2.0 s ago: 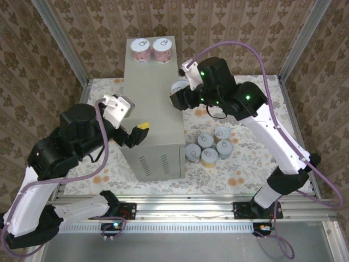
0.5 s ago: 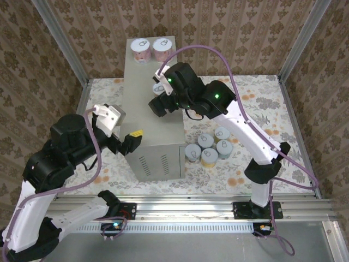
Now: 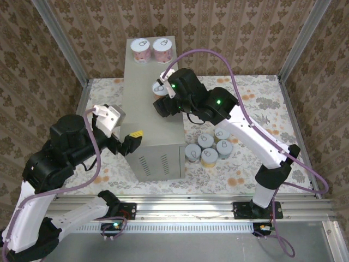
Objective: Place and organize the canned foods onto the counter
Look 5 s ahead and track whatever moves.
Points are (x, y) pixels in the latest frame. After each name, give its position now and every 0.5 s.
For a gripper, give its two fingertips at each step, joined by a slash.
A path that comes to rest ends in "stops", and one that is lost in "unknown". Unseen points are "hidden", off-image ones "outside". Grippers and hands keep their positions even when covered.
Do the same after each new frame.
orange can: (161, 93) (166, 77) (165, 68) (164, 63) stops
robot's right gripper: (159, 103)/(175, 91) (163, 88)/(178, 80) (162, 75)/(177, 68) (161, 70)/(176, 64) (161, 70)/(175, 64) (160, 72)/(175, 65) (159, 75)/(175, 68) (174, 79)/(196, 71) (185, 70)/(206, 66) (179, 66)/(199, 62) (178, 68)/(198, 64)

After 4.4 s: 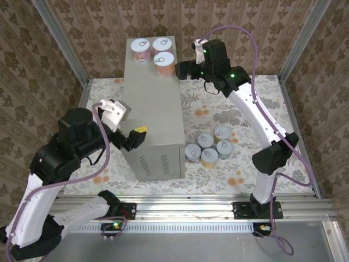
yellow can: (209, 158) (209, 158) (209, 158) (209, 158) (209, 158) (209, 158) (209, 158) (209, 158) (207, 153) (206, 149) (205, 146)
grey-green can: (205, 143) (205, 143) (205, 143) (205, 143) (205, 143) (205, 143) (205, 143) (205, 143) (204, 138) (202, 135) (201, 132)
robot's left gripper: (125, 110)/(145, 127) (125, 110)/(145, 127) (125, 110)/(145, 127) (124, 110)/(145, 127) (127, 108)/(147, 126) (142, 105)/(159, 123) (147, 105)/(164, 123) (146, 104)/(163, 123) (145, 104)/(163, 122) (148, 104)/(165, 121) (148, 104)/(166, 121)
robot's right gripper: (179, 67)/(200, 63) (178, 68)/(199, 64) (177, 69)/(197, 65) (182, 71)/(202, 67) (203, 99)/(225, 95) (220, 141)/(241, 142) (227, 159)/(249, 162) (223, 162)/(243, 164) (222, 152)/(241, 155) (219, 146)/(237, 149) (219, 142)/(233, 143)

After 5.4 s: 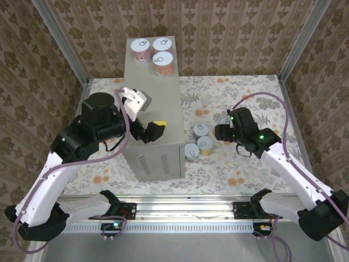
light blue can: (223, 128) (209, 116) (193, 115) (177, 115) (163, 115) (164, 116) (164, 116) (161, 111) (151, 101) (142, 89) (141, 82)
robot's left gripper: (148, 104)/(165, 123) (152, 113)/(166, 136) (144, 112)/(160, 136) (132, 112)/(150, 135) (125, 115)/(144, 137) (132, 112)/(151, 134) (145, 105)/(162, 125) (155, 102)/(169, 118) (140, 90)/(155, 101) (133, 84)/(151, 95) (134, 87)/(148, 96)
robot's right gripper: (219, 130)/(233, 129) (207, 121)/(219, 115) (189, 120)/(198, 110) (175, 123)/(185, 111) (161, 122)/(173, 107) (160, 124)/(175, 106) (190, 125)/(209, 105) (196, 133)/(214, 115) (190, 133)/(208, 116) stops

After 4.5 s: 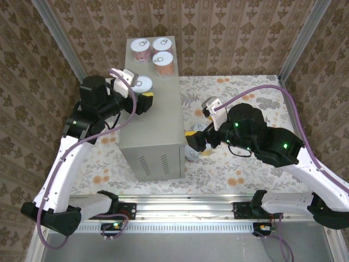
light blue can: (142, 89) (141, 82) (140, 74) (140, 67) stops
robot's left gripper: (134, 83)/(152, 94) (134, 88)/(149, 96) (130, 75)/(144, 82) (132, 67)/(145, 73) (133, 65)/(146, 71) (132, 64)/(147, 71) (123, 67)/(143, 76) (101, 69)/(123, 72) (106, 75)/(126, 76) (108, 72)/(128, 73) (109, 70)/(129, 72)
robot's right gripper: (187, 133)/(205, 116) (188, 133)/(206, 116) (190, 132)/(209, 115) (192, 130)/(210, 114) (192, 130)/(211, 114) (193, 131)/(211, 115) (194, 131)/(213, 115) (198, 128)/(218, 114) (200, 129)/(220, 115) stops

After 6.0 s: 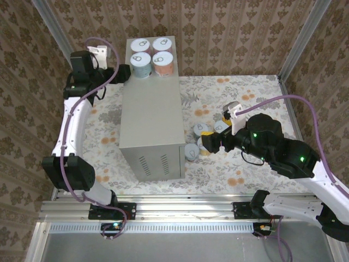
robot's left gripper: (108, 67)/(128, 68) (106, 60)/(125, 60) (112, 53)/(129, 55) (113, 51)/(130, 54) (114, 51)/(130, 54) (117, 51)/(133, 55) (115, 51)/(132, 54) (106, 62)/(125, 63) (108, 75)/(130, 81) (140, 101)/(155, 119) (149, 111)/(162, 130)
robot's right gripper: (203, 132)/(223, 119) (203, 132)/(223, 119) (204, 134)/(225, 121) (204, 132)/(224, 120) (204, 132)/(224, 120) (205, 133)/(225, 121) (205, 133)/(226, 121) (209, 129)/(231, 119) (222, 119)/(246, 119) (221, 140)/(242, 140) (215, 137)/(234, 138)

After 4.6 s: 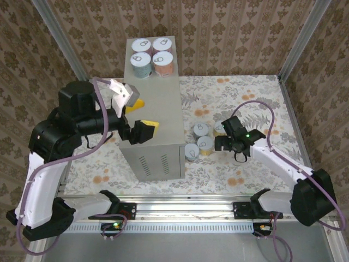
yellow can: (221, 130) (221, 130) (220, 129) (223, 127) (227, 112) (218, 117) (209, 123) (187, 129) (177, 133) (175, 133) (170, 131)
robot's left gripper: (144, 105)/(158, 125) (149, 111)/(162, 130) (149, 110)/(162, 130) (150, 111)/(163, 130) (147, 111)/(160, 131) (146, 107)/(159, 130) (152, 113)/(161, 137) (167, 123)/(173, 151) (175, 123)/(183, 149) (172, 123)/(179, 144) (165, 121)/(174, 141)
robot's right gripper: (220, 143)/(241, 144) (213, 134)/(231, 134) (213, 129)/(229, 129) (217, 126)/(231, 125) (221, 113)/(236, 110) (220, 116)/(234, 109) (206, 130)/(217, 118) (185, 136)/(194, 122) (174, 141)/(182, 126) (172, 138)/(182, 123) (170, 136)/(184, 116)

